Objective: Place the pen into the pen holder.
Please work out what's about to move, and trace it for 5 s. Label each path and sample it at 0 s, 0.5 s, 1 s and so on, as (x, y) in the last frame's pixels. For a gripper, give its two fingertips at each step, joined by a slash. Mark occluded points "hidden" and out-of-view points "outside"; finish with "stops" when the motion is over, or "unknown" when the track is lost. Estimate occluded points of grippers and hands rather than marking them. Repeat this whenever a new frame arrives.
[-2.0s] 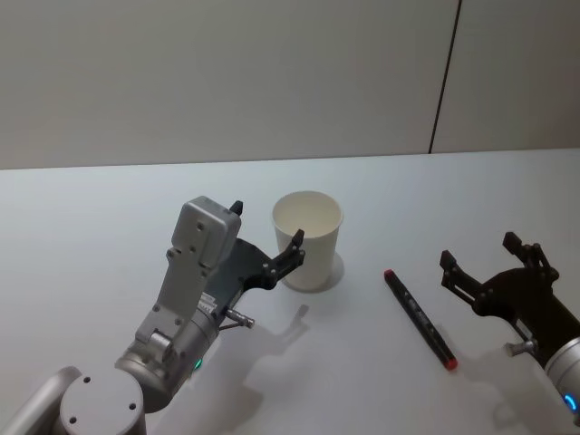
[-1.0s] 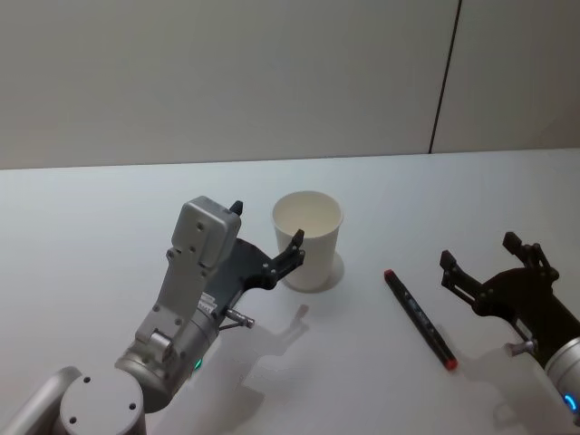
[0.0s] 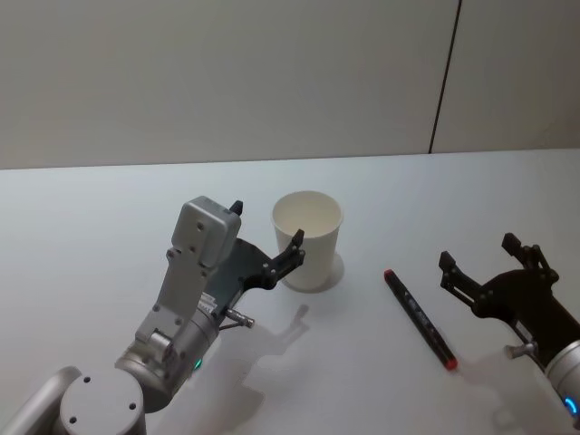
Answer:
black marker with red ends: (420, 320) (420, 320) (420, 320) (420, 320) (420, 320) (420, 320) (420, 320) (422, 319) (424, 318) (425, 297) (423, 272)
robot's right gripper: (444, 260)/(504, 241) (435, 268)/(497, 252) (425, 276)/(486, 265) (408, 279)/(467, 267) (385, 283)/(442, 268) (380, 285)/(434, 271) (380, 287)/(432, 274) (391, 289)/(420, 282) (402, 291)/(412, 289) (402, 279)/(412, 276) (403, 243)/(414, 240)

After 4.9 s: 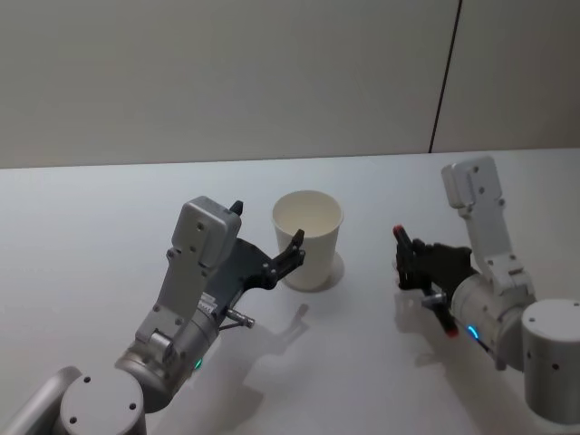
black marker with red ends: (425, 281) (416, 239) (406, 196) (370, 153) (327, 129) (295, 133) (285, 150) (286, 157) (308, 213) (313, 229) (313, 236)
robot's right gripper: (403, 251)/(413, 248) (400, 211)/(410, 207) (384, 168)/(395, 162) (347, 124)/(358, 116) (295, 99)/(305, 89) (266, 108)/(276, 98) (255, 125)/(264, 116) (257, 132)/(265, 124) (250, 139)/(274, 115) (243, 146)/(287, 102) (253, 135)/(303, 91)

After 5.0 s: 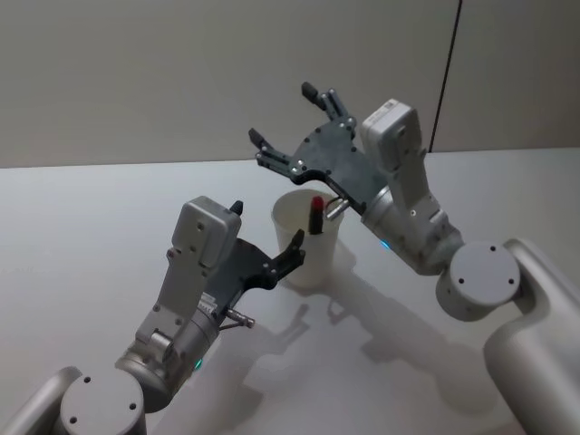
black marker with red ends: (313, 236) (298, 234) (295, 223) stops
robot's left gripper: (238, 209)/(296, 238) (238, 209)/(296, 238) (238, 209)/(296, 238) (238, 209)/(296, 238) (238, 209)/(296, 238) (238, 209)/(295, 238) (218, 226)/(275, 251) (182, 256)/(239, 275) (158, 289)/(215, 304) (155, 309)/(213, 325) (155, 328)/(211, 347)
robot's right gripper: (253, 135)/(303, 91) (290, 117)/(349, 79) (355, 119)/(422, 92) (397, 139)/(470, 117) (413, 151)/(488, 132) (417, 155)/(493, 136) stops

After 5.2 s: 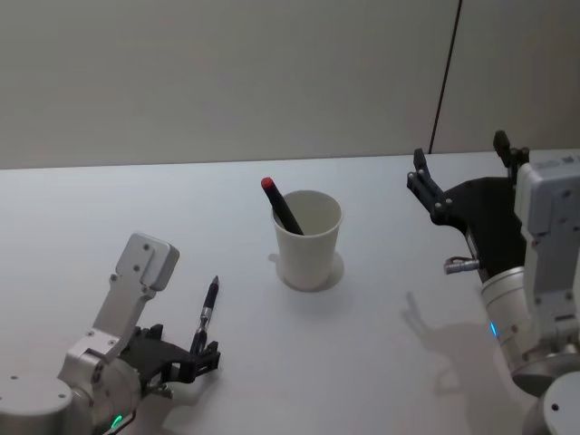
black and silver ballpoint pen: (203, 325) (203, 326) (202, 327) (207, 326) (218, 320) (213, 302) (181, 255) (140, 198) (150, 162) (186, 142) (231, 141)
robot's left gripper: (157, 334)/(210, 354) (171, 344)/(206, 358) (175, 348)/(203, 360) (181, 347)/(201, 357) (194, 345)/(205, 351) (190, 330)/(201, 336) (151, 287)/(162, 292) (116, 239)/(130, 243) (128, 208)/(142, 211) (162, 192)/(175, 197) (200, 191)/(212, 198)

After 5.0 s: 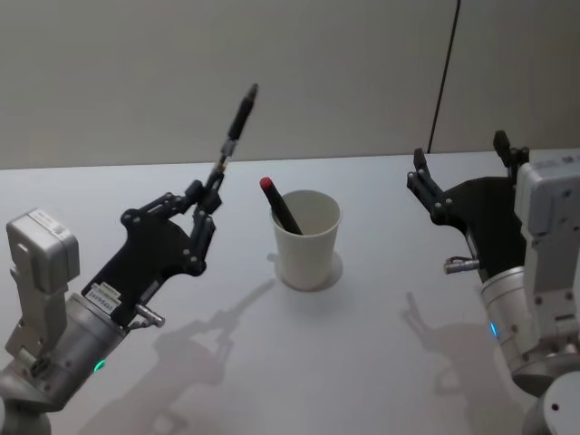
black and silver ballpoint pen: (231, 141) (276, 161) (307, 184) (327, 202) (329, 206) (331, 210) stops
robot's left gripper: (200, 191)/(212, 198) (242, 204)/(252, 214) (275, 224)/(282, 237) (286, 234)/(292, 248) (289, 238)/(295, 251) stops
robot's right gripper: (419, 156)/(495, 138) (419, 156)/(495, 138) (419, 156)/(495, 138) (415, 162)/(490, 142) (411, 179)/(486, 156) (392, 202)/(463, 171) (364, 230)/(430, 190) (358, 235)/(423, 194) (357, 221)/(418, 187) (323, 224)/(380, 190) (301, 222)/(357, 187)

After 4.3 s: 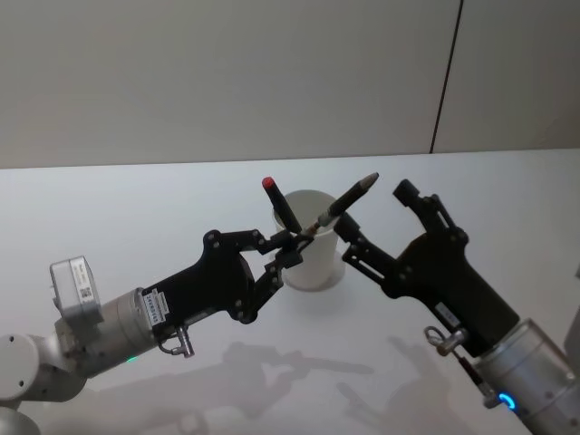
black and silver ballpoint pen: (332, 212) (332, 212) (332, 212) (329, 213) (327, 214) (328, 213) (330, 212) (335, 208) (354, 195) (373, 182) (376, 168)
robot's left gripper: (290, 239)/(296, 253) (290, 239)/(296, 253) (290, 239)/(296, 253) (290, 239)/(296, 253) (290, 239)/(296, 253) (290, 239)/(296, 253) (287, 223)/(306, 267) (280, 211)/(311, 281) stops
robot's right gripper: (339, 222)/(398, 188) (306, 224)/(362, 189) (302, 216)/(349, 186) (321, 203)/(343, 190) (334, 199)/(342, 194) (337, 194)/(345, 189) (339, 193)/(347, 188) (340, 192)/(348, 187) (349, 187)/(358, 182) (374, 169)/(384, 165) (390, 143)/(400, 140)

